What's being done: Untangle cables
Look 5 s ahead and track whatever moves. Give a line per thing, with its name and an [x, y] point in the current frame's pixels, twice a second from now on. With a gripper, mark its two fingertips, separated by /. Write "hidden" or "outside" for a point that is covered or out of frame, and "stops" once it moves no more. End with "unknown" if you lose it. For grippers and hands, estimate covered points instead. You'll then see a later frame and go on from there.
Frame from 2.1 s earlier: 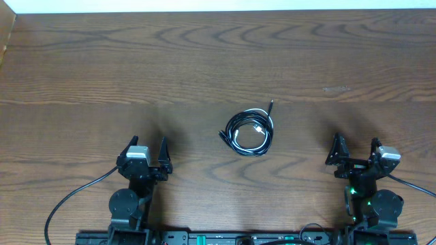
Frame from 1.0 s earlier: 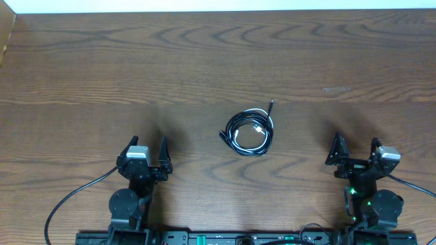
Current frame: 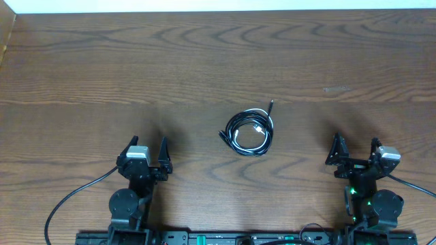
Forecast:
robot's left gripper: [138, 140]/[164, 141] [138, 140]/[164, 141] [138, 140]/[164, 141] [138, 140]/[164, 141] [138, 140]/[164, 141] [138, 140]/[164, 141] [138, 140]/[164, 141] [138, 140]/[164, 141] [137, 139]/[164, 141] [133, 142]/[161, 144] [124, 144]/[154, 146]

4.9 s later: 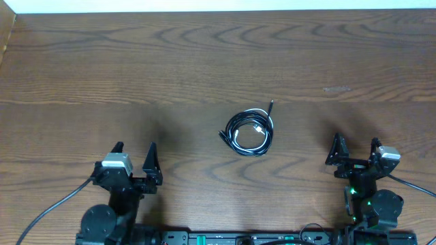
robot's left gripper: [124, 144]/[154, 145] [119, 140]/[152, 143] [127, 122]/[158, 125] [144, 100]/[151, 100] [131, 89]/[163, 94] [126, 83]/[167, 89] [126, 84]/[167, 90] [125, 87]/[166, 93] [128, 87]/[169, 95] [140, 87]/[179, 96] [159, 89]/[188, 97]
robot's right gripper: [337, 135]/[371, 139] [337, 135]/[371, 139] [337, 135]/[371, 139] [337, 135]/[371, 139] [337, 135]/[371, 139] [338, 132]/[373, 136] [347, 145]/[392, 137] [348, 129]/[397, 118] [341, 110]/[386, 98] [335, 100]/[375, 90] [339, 96]/[366, 90]

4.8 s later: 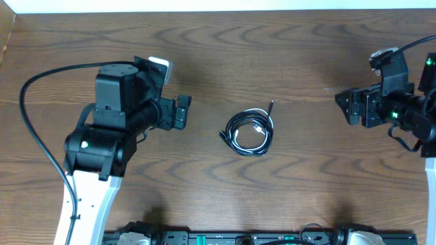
robot's left gripper: [153, 87]/[190, 99] [165, 89]/[198, 100] [188, 92]/[215, 106] [180, 78]/[208, 91] [150, 93]/[183, 102] [154, 112]/[189, 120] [171, 119]/[202, 127] [192, 110]/[218, 123] [216, 116]/[238, 131] [219, 123]/[238, 136] [223, 123]/[237, 133]
robot's right gripper: [336, 97]/[367, 90] [334, 97]/[373, 89] [335, 95]/[374, 89] [314, 91]/[352, 78] [323, 114]/[368, 105] [317, 126]/[358, 121] [295, 121]/[331, 116] [290, 120]/[322, 116] [297, 121]/[329, 118] stops

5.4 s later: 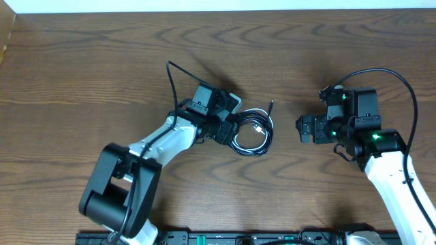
black cable: [248, 132] [242, 125] [232, 112] [236, 112] [239, 100] [242, 92] [244, 92] [243, 93] [241, 93] [238, 94] [237, 99]
white cable: [253, 131] [246, 125] [234, 115] [236, 118] [239, 109] [242, 102] [244, 102] [244, 102] [242, 105] [240, 107] [249, 104]
robot's left gripper: [224, 124]/[238, 133] [232, 128]/[233, 129] [230, 106]/[231, 107] [231, 100]/[232, 101] [234, 81]/[236, 82] [236, 77]/[238, 78] [240, 77]/[241, 78] [237, 77]/[238, 78] [237, 79]/[238, 80] [231, 78]/[232, 79] [208, 70]/[209, 71]
robot's right gripper: [297, 123]/[329, 120] [297, 126]/[329, 123] [296, 126]/[327, 123] [286, 122]/[315, 116] [273, 114]/[293, 109] [264, 105]/[284, 99] [262, 100]/[281, 93] [255, 100]/[270, 94] [250, 101]/[252, 100] [254, 108]/[254, 108] [289, 115]/[289, 115]

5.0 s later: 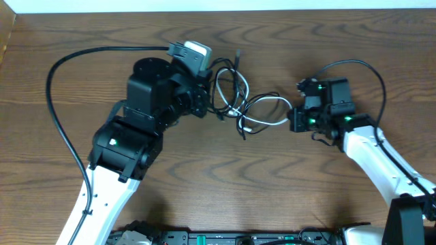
black cable: [237, 99] [233, 100] [228, 102] [232, 108] [232, 118] [226, 124] [226, 124] [226, 124] [227, 124] [231, 123] [236, 123]
white cable: [249, 104] [274, 110] [299, 115] [304, 122] [295, 124] [286, 122] [286, 117] [285, 112] [279, 109] [273, 113] [272, 119]
robot's left gripper: [208, 70]/[209, 71] [167, 63]/[169, 64] [150, 62]/[151, 62] [146, 64]/[148, 64] [180, 79]/[196, 84] [220, 94]/[233, 104] [229, 100]/[241, 111] [217, 92]/[231, 102] [214, 91]/[229, 101] [221, 95]/[234, 106] [232, 93]/[244, 106]
robot's right gripper: [289, 115]/[289, 115] [335, 119]/[335, 119] [368, 127]/[368, 127] [381, 123]/[381, 123] [356, 119]/[356, 119] [337, 117]/[337, 117] [306, 112]/[326, 113] [273, 112]/[289, 112] [274, 115]/[275, 115] [282, 101]/[282, 101] [299, 95]/[299, 95]

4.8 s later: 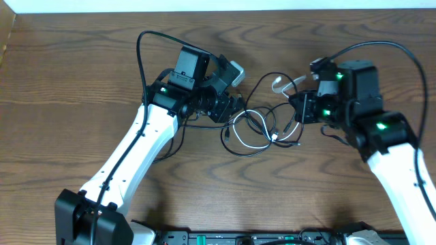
black cable: [234, 122] [238, 124] [240, 126] [237, 128] [237, 127] [219, 118] [207, 112] [203, 113] [200, 116] stops
white cable: [270, 118] [274, 121] [276, 123] [276, 128] [274, 131] [255, 125] [240, 123] [235, 128] [229, 133] stops
robot's left gripper: [230, 95]/[242, 107] [237, 93]/[248, 105] [260, 92]/[267, 106] [283, 106]/[286, 114] [273, 102]/[274, 103] [244, 82]/[245, 83] [234, 76]/[235, 77] [233, 77]/[234, 78] stops
robot's right gripper: [291, 99]/[291, 99] [312, 96]/[312, 96] [315, 98]/[315, 98] [312, 99]/[312, 99] [319, 103]/[319, 103] [312, 93]/[333, 94] [268, 102]/[299, 97] [251, 102]/[277, 93] [234, 112]/[257, 101] [236, 127]/[257, 110] [231, 119]/[251, 102]

